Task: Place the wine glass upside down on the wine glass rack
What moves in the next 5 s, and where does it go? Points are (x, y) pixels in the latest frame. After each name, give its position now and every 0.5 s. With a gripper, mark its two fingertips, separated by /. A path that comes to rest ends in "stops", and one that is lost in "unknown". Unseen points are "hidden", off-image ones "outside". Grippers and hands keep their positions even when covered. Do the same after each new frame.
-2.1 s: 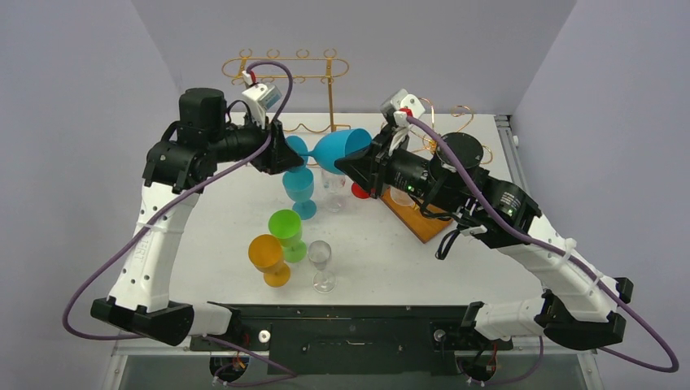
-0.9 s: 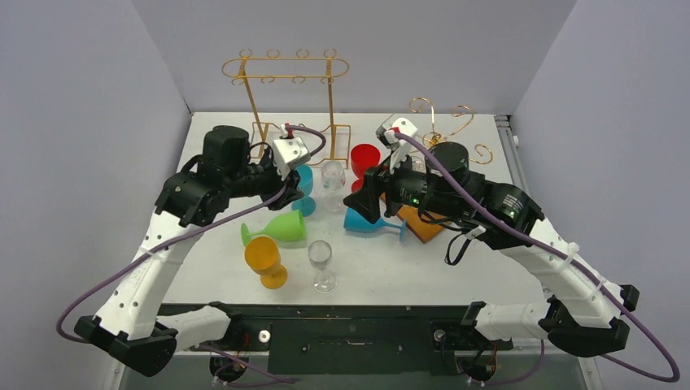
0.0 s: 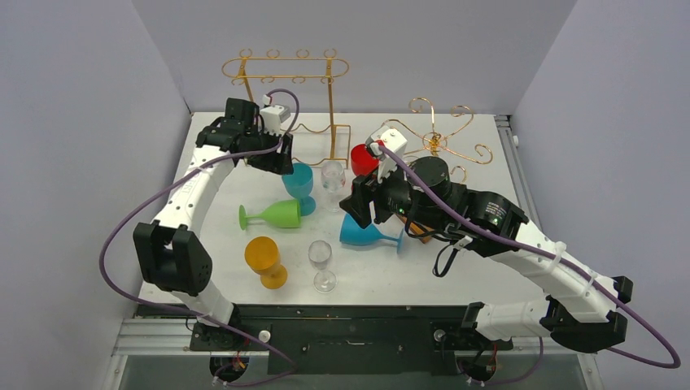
robot's left gripper: (275, 166)/(292, 171) (284, 177)/(292, 180) (280, 178)/(288, 181) (270, 174)/(289, 181) (284, 176)/(293, 179) (285, 175)/(296, 179) (283, 166)/(292, 170) (270, 154)/(297, 165) (255, 129)/(257, 129) (249, 144)/(277, 150) (268, 160)/(270, 160)

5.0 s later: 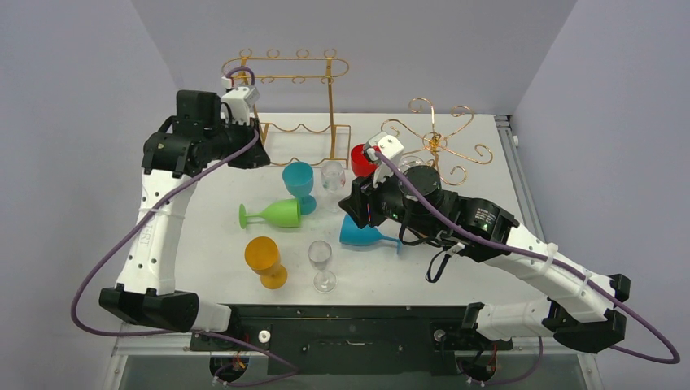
robot's left gripper: (267, 158)/(269, 159) (264, 160)/(280, 163) (263, 160)/(292, 166) (274, 167)/(299, 173) (290, 173)/(292, 173) (290, 172)/(294, 173) (287, 176)/(296, 179) (278, 166)/(298, 173) (292, 175)/(294, 176) (287, 175)/(302, 179) (295, 180)/(297, 181)

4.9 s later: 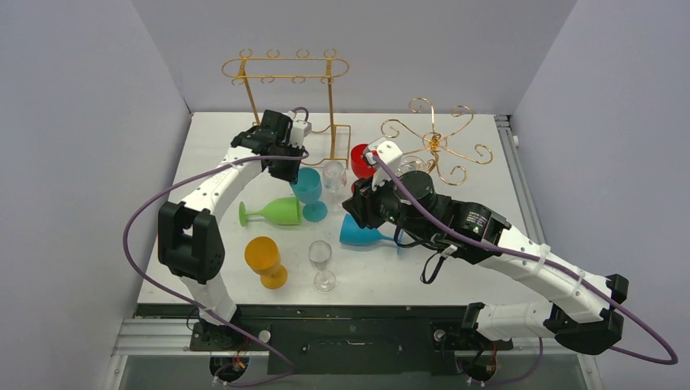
teal wine glass: (308, 193) (296, 162) (285, 160) (282, 164) (282, 167) (282, 165) (292, 161) (321, 154) (356, 142) (345, 142) (342, 141)
robot's left gripper: (295, 180)/(297, 181) (283, 150)/(285, 151) (268, 142)/(270, 143) (268, 148)/(270, 149) (269, 148)/(271, 150) (268, 147)/(271, 148) (269, 147)/(272, 149) (258, 113)/(297, 140) (276, 106)/(300, 127) (301, 115)/(306, 121) (307, 120)/(313, 128)
robot's right gripper: (343, 204)/(353, 197) (342, 201)/(353, 194) (309, 176)/(329, 165) (299, 171)/(320, 162) (287, 168)/(307, 161) (292, 160)/(307, 155) (296, 151)/(300, 150) (339, 145)/(342, 144) (396, 132)/(399, 131) (375, 134)/(378, 132) (371, 135)/(375, 133)

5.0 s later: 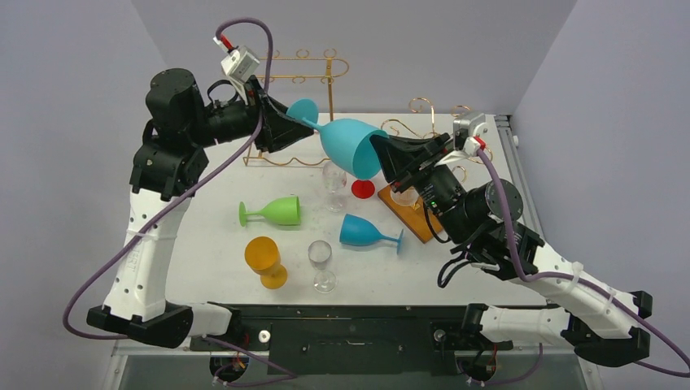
teal wine glass: (342, 141) (341, 150) (333, 156) (321, 164) (301, 171) (289, 173) (289, 186) (286, 191) (286, 188) (287, 182) (288, 176)
robot's left gripper: (307, 120)/(313, 127) (296, 98)/(324, 125) (307, 110)/(309, 112) (299, 108)/(301, 110) (292, 123)/(293, 127) (292, 148)/(293, 151) (293, 158)/(294, 161) (297, 162)/(298, 164) (297, 164)/(298, 167) (296, 166)/(297, 168) (282, 149)/(297, 170)
robot's right gripper: (371, 135)/(375, 133) (372, 142)/(375, 140) (367, 147)/(370, 145) (349, 161)/(376, 144) (359, 197)/(382, 167) (316, 203)/(336, 172) (298, 203)/(315, 169) (284, 209)/(300, 175) (278, 214)/(293, 180) (270, 216)/(282, 185) (277, 204)/(291, 173)

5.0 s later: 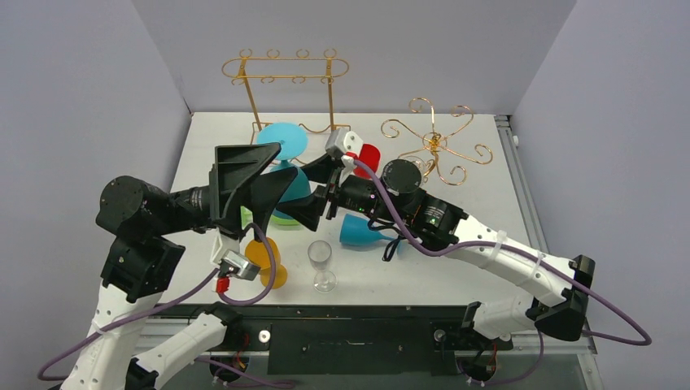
teal wine glass: (288, 176) (360, 170) (420, 173) (450, 184) (466, 190) (472, 184) (462, 180) (454, 183) (455, 190) (457, 197) (457, 202)
robot's left gripper: (280, 148)/(297, 170) (263, 126)/(292, 160) (260, 103)/(295, 149) (268, 109)/(301, 156) (275, 116)/(304, 162) (281, 115)/(309, 161) (283, 114)/(311, 159) stops
robot's right gripper: (278, 202)/(292, 172) (325, 189)/(345, 159) (404, 198)/(432, 180) (432, 201)/(462, 192) (445, 208)/(475, 203) (453, 199)/(483, 198) (442, 193)/(471, 191) (436, 201)/(463, 196) (435, 207)/(462, 200) (437, 210)/(467, 206) (436, 215)/(467, 210)

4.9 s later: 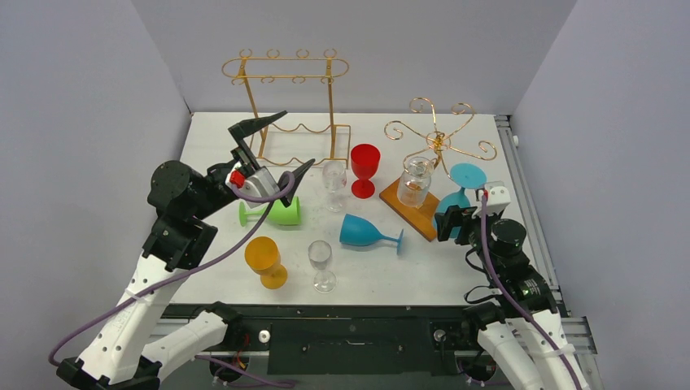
teal wine glass: (457, 201) (454, 203) (452, 203) (455, 202) (457, 201) (456, 198) (448, 194) (439, 192) (430, 190) stops
wide clear wine glass: (414, 181) (412, 184) (411, 185) (413, 183) (414, 181) (414, 177) (404, 169) (401, 165) (399, 162) stops
robot's left gripper: (287, 113)/(314, 158) (294, 109)/(320, 154) (369, 81)/(382, 122) (390, 126)/(389, 153) (402, 119)/(402, 139) (407, 121)/(407, 136) (400, 102)/(402, 123) (397, 93)/(401, 118) stops
robot's right gripper: (436, 214)/(467, 209) (432, 217)/(463, 211) (435, 216)/(466, 211) (438, 215)/(470, 211) (437, 214)/(469, 211) (435, 212)/(466, 210) (428, 209)/(458, 206) (423, 209)/(451, 205) (413, 205)/(439, 204) (407, 202)/(433, 204) (405, 203)/(429, 206)

